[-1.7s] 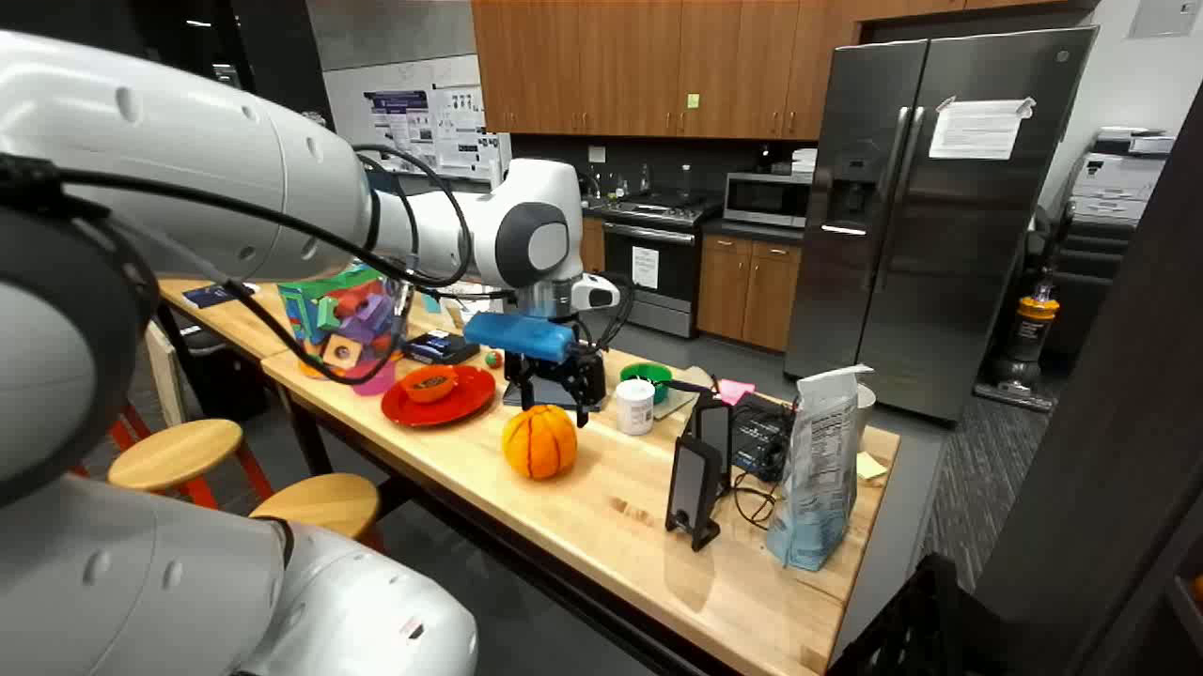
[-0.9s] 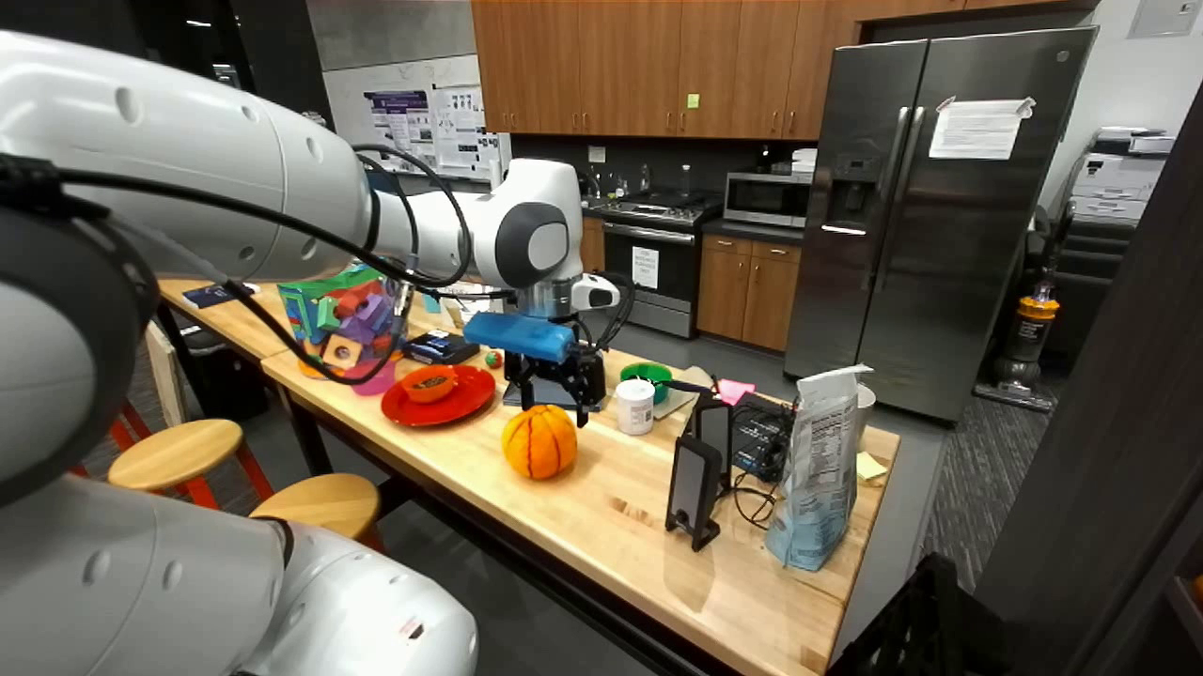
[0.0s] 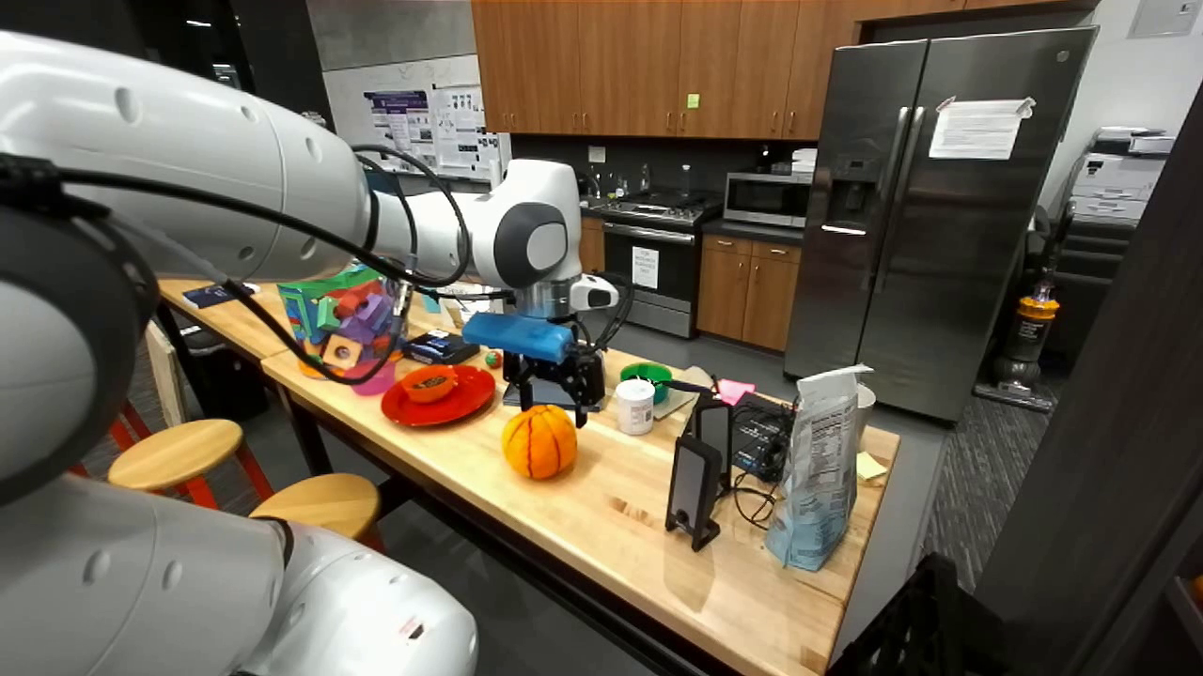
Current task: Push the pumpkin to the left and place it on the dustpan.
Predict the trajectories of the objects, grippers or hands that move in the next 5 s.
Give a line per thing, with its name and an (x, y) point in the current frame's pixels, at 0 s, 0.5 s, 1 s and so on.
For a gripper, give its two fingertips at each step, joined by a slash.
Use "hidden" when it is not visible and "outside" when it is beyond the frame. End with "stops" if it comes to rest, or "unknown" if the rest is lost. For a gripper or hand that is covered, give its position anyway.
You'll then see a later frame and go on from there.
orange plush pumpkin: (539, 441) (539, 441) (539, 441) (539, 441) (539, 441) (539, 441) (536, 437) (529, 429) (520, 420) (502, 402) (501, 402)
gripper: (580, 427)/(530, 413) (578, 430)/(527, 416) (586, 430)/(531, 421) (585, 436)/(526, 430) (584, 438)/(522, 434) (595, 455)/(544, 457) (605, 464)/(561, 467) (607, 462)/(563, 465) (595, 444)/(553, 447) (575, 412)/(536, 418) (577, 412)/(537, 418)

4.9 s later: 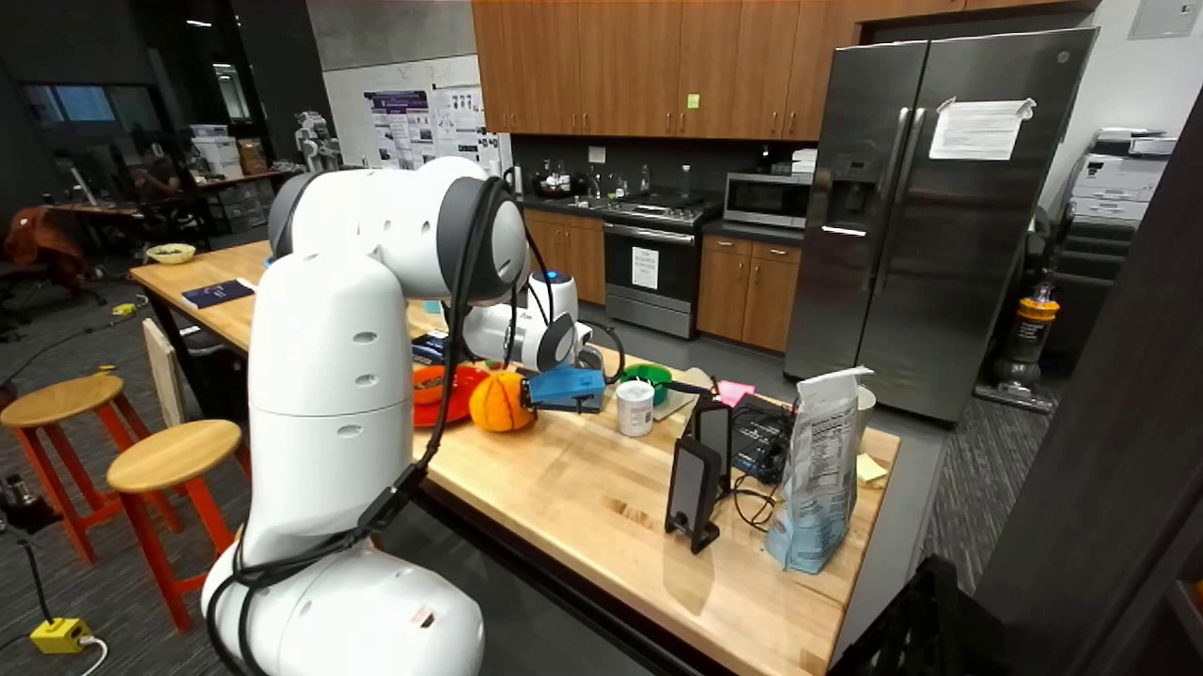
orange plush pumpkin: (502, 402) (494, 401) (486, 400) (487, 401) (489, 402) (489, 402) (489, 402) (489, 401) (495, 397) (502, 391) (524, 374)
gripper: (577, 412)/(537, 418) (570, 412)/(531, 418) (551, 412)/(512, 416) (568, 402)/(529, 404) (586, 377)/(547, 376) (574, 361)/(533, 361) (555, 389)/(514, 386) (529, 411)/(490, 408) (516, 400)/(477, 397) (540, 381)/(502, 383) (565, 358)/(530, 364)

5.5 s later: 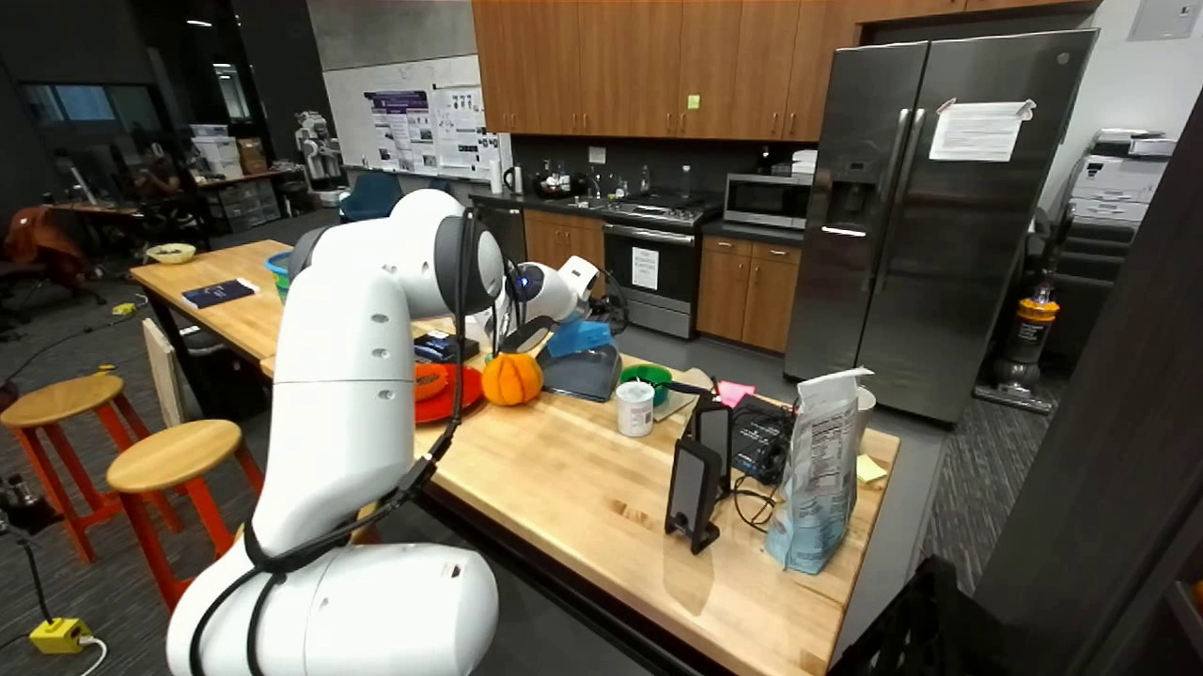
gripper: (613, 311)/(580, 320) (611, 316)/(578, 324) (612, 315)/(580, 323) (612, 315)/(580, 324) (606, 312)/(574, 321) (611, 266)/(578, 277) (592, 296)/(556, 304) (569, 334)/(529, 339) (544, 345)/(501, 344) (530, 363)/(486, 360) (532, 383)/(492, 380)

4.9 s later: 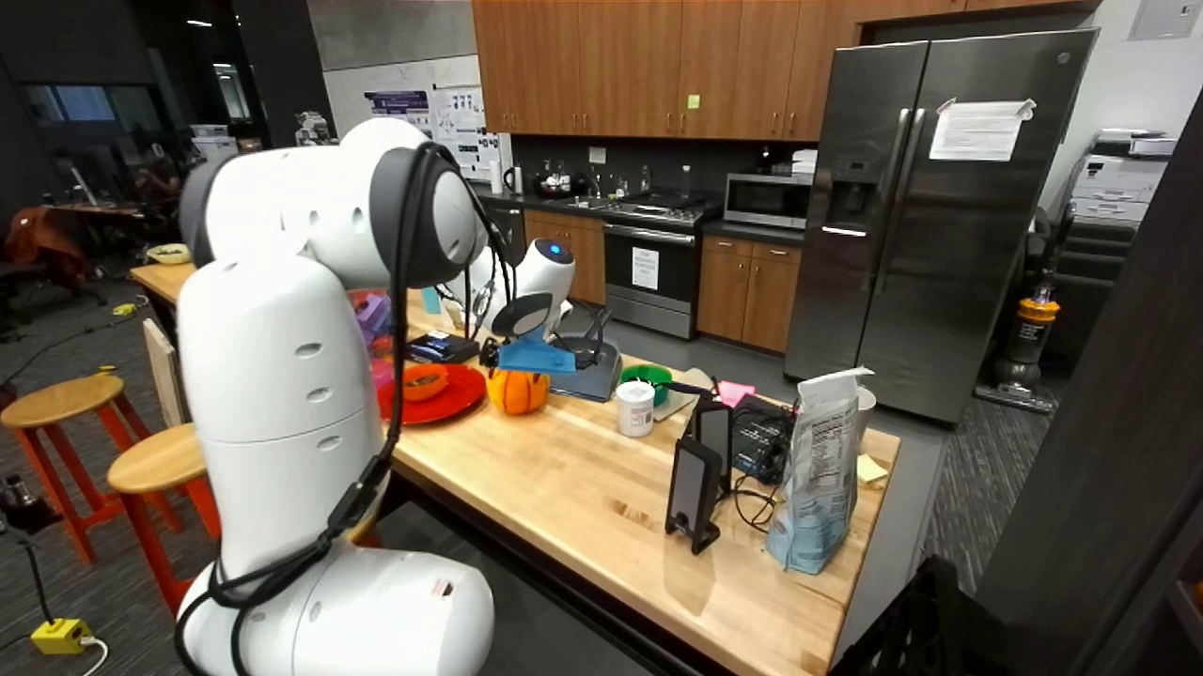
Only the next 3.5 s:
orange plush pumpkin: (517, 385) (517, 385) (517, 385) (520, 380) (531, 369) (539, 368) stops
gripper: (532, 380)/(492, 377) (531, 386)/(491, 383) (521, 401)/(481, 398) (535, 399)/(496, 399) (568, 381)/(532, 384) (597, 339)/(565, 343) (596, 318)/(566, 323) (598, 317)/(568, 322)

